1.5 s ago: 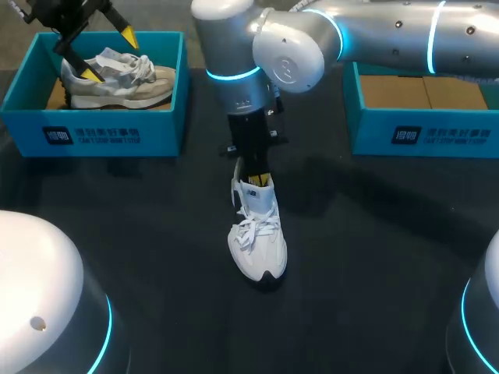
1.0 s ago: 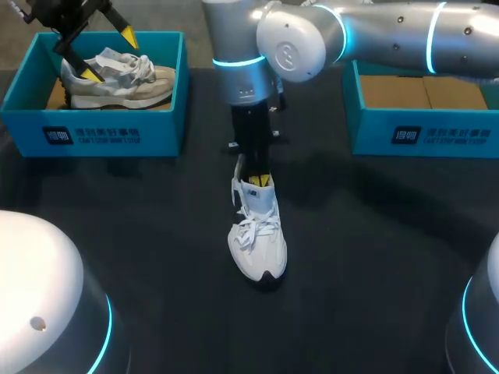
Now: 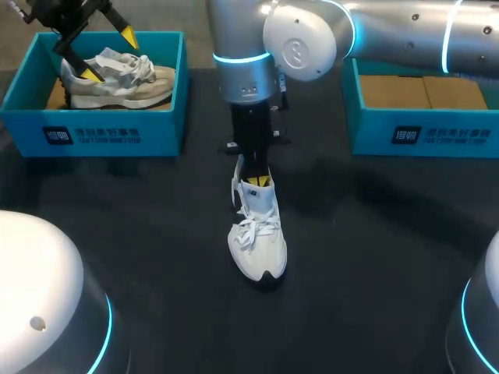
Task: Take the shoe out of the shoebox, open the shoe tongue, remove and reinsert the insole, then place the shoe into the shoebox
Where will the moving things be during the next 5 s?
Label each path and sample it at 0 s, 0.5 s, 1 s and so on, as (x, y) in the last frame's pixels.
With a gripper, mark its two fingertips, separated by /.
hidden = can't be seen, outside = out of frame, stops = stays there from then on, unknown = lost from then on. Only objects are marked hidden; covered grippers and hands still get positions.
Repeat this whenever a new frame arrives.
robot's right gripper: (258, 188)/(258, 188) (248, 191)/(265, 189) (235, 192)/(275, 188) (236, 188)/(277, 186) (239, 180)/(282, 178) (239, 197)/(283, 197) (243, 214)/(270, 215) (239, 210)/(264, 209) (235, 205)/(258, 203) (239, 210)/(257, 209) (244, 205)/(261, 203)

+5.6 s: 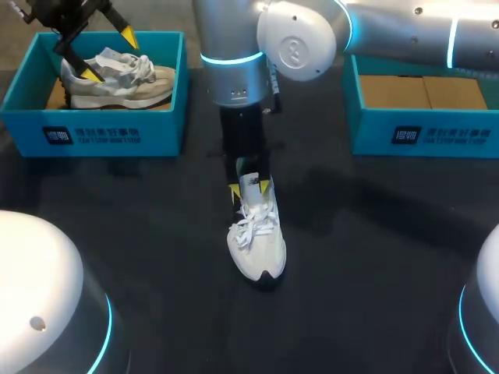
robot's right gripper: (241, 195)/(259, 192) (244, 189)/(260, 187) (240, 179)/(262, 170) (232, 191)/(254, 167) (232, 205)/(242, 165) (237, 209)/(235, 167) (240, 181)/(234, 142) (248, 156)/(242, 122) (251, 160)/(245, 126) (254, 164)/(251, 137) (254, 158)/(254, 154)

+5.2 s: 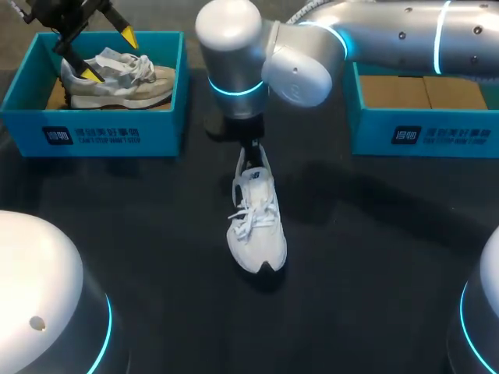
white sneaker: (257, 215) (264, 177) (270, 147) (267, 146) (305, 120) (356, 81) (395, 71) (417, 69) (432, 67) (470, 62) (497, 58)
robot's right gripper: (255, 156)/(254, 153) (259, 115)/(259, 112) (255, 75)/(254, 71) (254, 75)/(253, 71) (288, 57)/(287, 53) (342, 26)/(341, 23) (393, 20)/(392, 16) (398, 20)/(397, 17) (411, 14)/(411, 11) (457, 6)/(457, 3) (497, 3)/outside

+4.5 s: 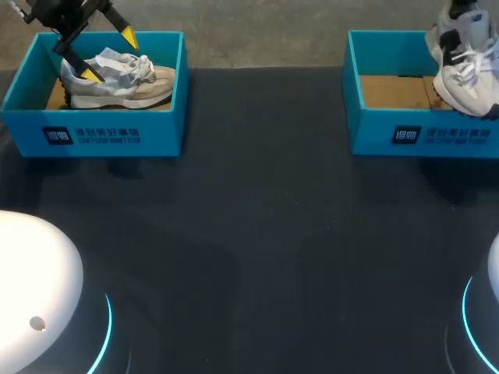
white sneaker: (470, 62) (497, 58) (497, 58) (497, 55) (484, 40) (470, 25) (459, 18) (451, 30) (445, 48) (440, 61) (436, 67)
robot's right gripper: (457, 6)/(457, 3) (497, 3)/outside outside outside outside outside outside outside outside outside outside

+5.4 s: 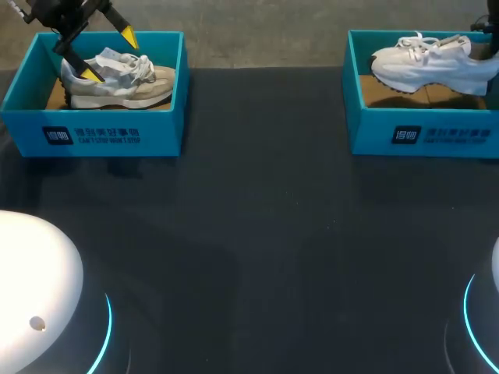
white sneaker: (436, 66) (436, 66) (437, 66) (434, 80) (431, 87) (429, 90) (430, 86) (433, 82) (435, 86) (436, 92) (436, 98)
robot's right gripper: outside outside outside (496, 69)/outside (491, 82)/(495, 81) (490, 83)/(493, 82) (491, 74)/(495, 73) (497, 70)/outside outside outside outside

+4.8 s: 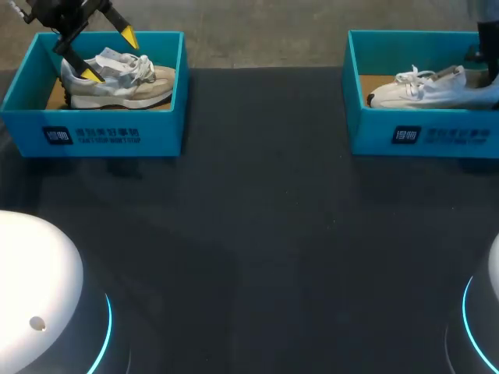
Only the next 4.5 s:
white sneaker: (436, 95) (437, 104) (436, 110) stops
robot's left gripper: (135, 50)/(104, 80) (135, 50)/(104, 80) (135, 50)/(104, 80) (135, 50)/(104, 80) (135, 50)/(104, 80) (134, 50)/(104, 80) (135, 50)/(104, 80) (135, 50)/(104, 80) (123, 48)/(89, 72) (99, 51)/(61, 59)
robot's right gripper: outside outside outside (497, 110)/outside (486, 98)/outside (476, 86)/outside (466, 95)/outside stops

